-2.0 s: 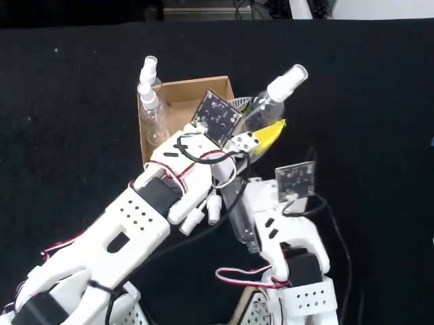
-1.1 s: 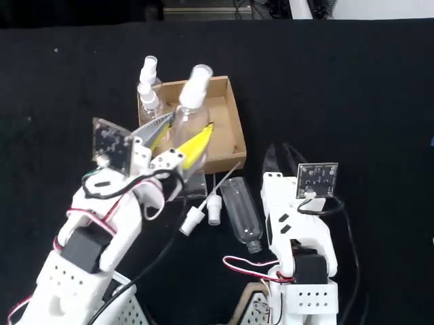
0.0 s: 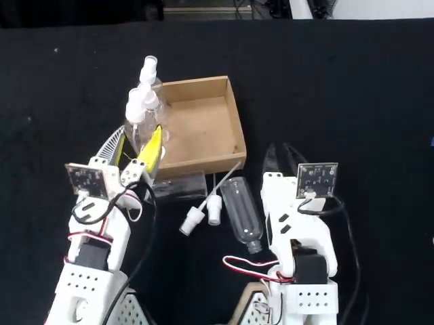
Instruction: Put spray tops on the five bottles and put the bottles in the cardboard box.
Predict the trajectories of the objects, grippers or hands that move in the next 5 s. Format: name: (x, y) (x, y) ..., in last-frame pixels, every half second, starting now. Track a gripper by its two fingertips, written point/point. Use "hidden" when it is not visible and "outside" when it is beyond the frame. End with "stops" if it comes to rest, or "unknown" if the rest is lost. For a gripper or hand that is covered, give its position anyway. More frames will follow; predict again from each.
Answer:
clear bottle with white spray top: (142, 126) (146, 124) (148, 123) (148, 124) (149, 125) (150, 128) (151, 130) (153, 134) (155, 137) stops
left gripper: (125, 125)/(160, 125) (130, 122)/(163, 123) (132, 121)/(166, 121) (133, 121)/(166, 121) (134, 122)/(167, 122) (135, 127)/(168, 127) (137, 132)/(169, 132) (138, 132)/(173, 133) (139, 132)/(177, 134) (137, 130)/(177, 133) (133, 139)/(173, 142)

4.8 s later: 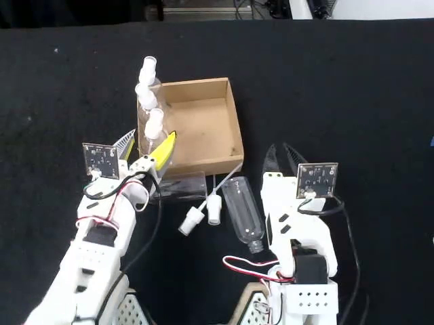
left gripper: (136, 129)/(176, 131) (130, 154)/(170, 157) (117, 167)/(159, 168) (91, 172)/(132, 168) (65, 177)/(105, 167) (39, 183)/(79, 167) stops
right gripper: (273, 144)/(284, 143) (273, 144)/(284, 143) (273, 144)/(284, 143) (270, 147)/(281, 145) (266, 150)/(277, 147) (263, 153)/(274, 150) (247, 156)/(258, 150) (192, 200)/(201, 183) (173, 209)/(180, 184) (171, 210)/(177, 182) (171, 208)/(175, 180)

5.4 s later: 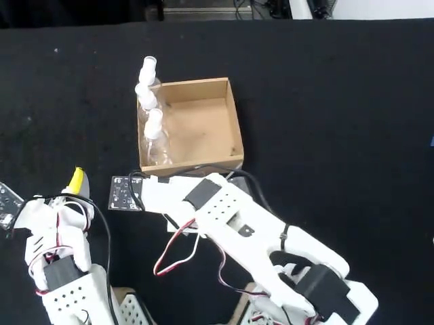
clear open bottle: (171, 189) (170, 193) (170, 191) (169, 191) (168, 194) (167, 196) (220, 194) (287, 192) (354, 190) (349, 198) (341, 195)
white spray top with tube: (204, 207) (204, 207) (204, 207) (204, 210) (205, 215) (207, 220) (205, 220) (203, 219) stops
right gripper: (171, 205)/(174, 179) (169, 209)/(171, 182) (170, 206)/(172, 179) (169, 203)/(169, 180) (168, 205)/(170, 182) (166, 207)/(171, 185) (217, 203)/(227, 186) (279, 197)/(296, 186) (342, 190)/(366, 186) (345, 192)/(370, 189) (346, 183)/(374, 183)

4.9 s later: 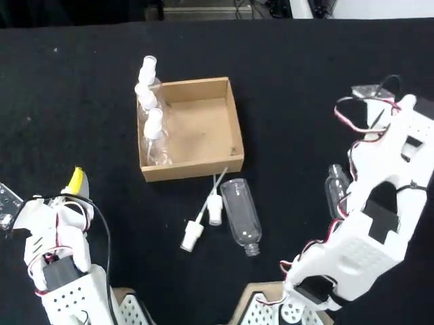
clear open bottle: (340, 195) (342, 195) hidden hidden (376, 181) (346, 170) (307, 187) (290, 195) (290, 196) (290, 191) (290, 191)
left gripper: (39, 183)/(79, 167) (39, 183)/(79, 167) (39, 183)/(79, 167) (39, 183)/(79, 167) (39, 183)/(79, 167) (40, 183)/(79, 168) (40, 185)/(80, 169) (49, 188)/(88, 173) (56, 181)/(99, 179) (63, 177)/(106, 180) (47, 161)/(94, 162)
right gripper: (349, 183)/(377, 183) (332, 183)/(363, 183) (333, 197)/(357, 191) (354, 187)/(377, 182) (363, 174)/(387, 169) (333, 165)/(359, 162) (295, 177)/(321, 177) (278, 181)/(304, 184) (277, 179)/(302, 182) stops

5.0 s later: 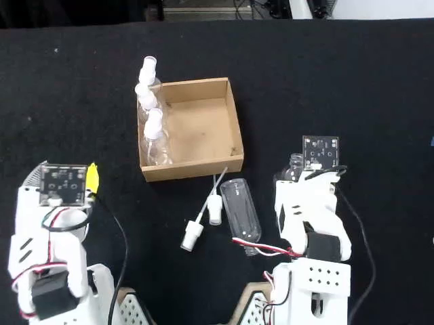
clear open bottle: (290, 191) (290, 191) (293, 191) (297, 192) (300, 192) stops
white spray top with tube: (200, 217) (200, 217) (200, 217) (200, 217) (200, 217) (200, 217) (191, 218) hidden hidden (58, 220) (59, 222)
left gripper: (47, 161)/(94, 162) (91, 186)/(134, 199) (123, 199)/(162, 216) (152, 208)/(188, 227) (181, 218)/(214, 239) (186, 225)/(210, 239) (178, 229)/(195, 239) (136, 233)/(151, 243) (78, 240)/(94, 249) (50, 232)/(67, 240) (41, 228)/(55, 228)
right gripper: (277, 175)/(303, 179) (277, 175)/(303, 179) (280, 176)/(306, 180) (284, 176)/(311, 180) (288, 176)/(315, 181) stops

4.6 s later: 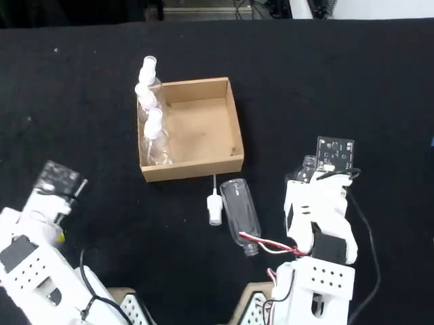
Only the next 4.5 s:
white spray top with tube: (58, 220) (60, 222) (62, 224) (60, 224) (41, 218) (22, 211) (18, 207) (22, 204) (25, 204) (28, 211)
left gripper: (45, 230)/(62, 238) (40, 228)/(54, 226) (35, 225)/(46, 213) (28, 223)/(37, 206) (16, 222)/(28, 215) (5, 221)/(19, 225) (2, 219)/(13, 221) (6, 217)/(9, 207) (8, 216)/(9, 206) (7, 218)/(16, 224)

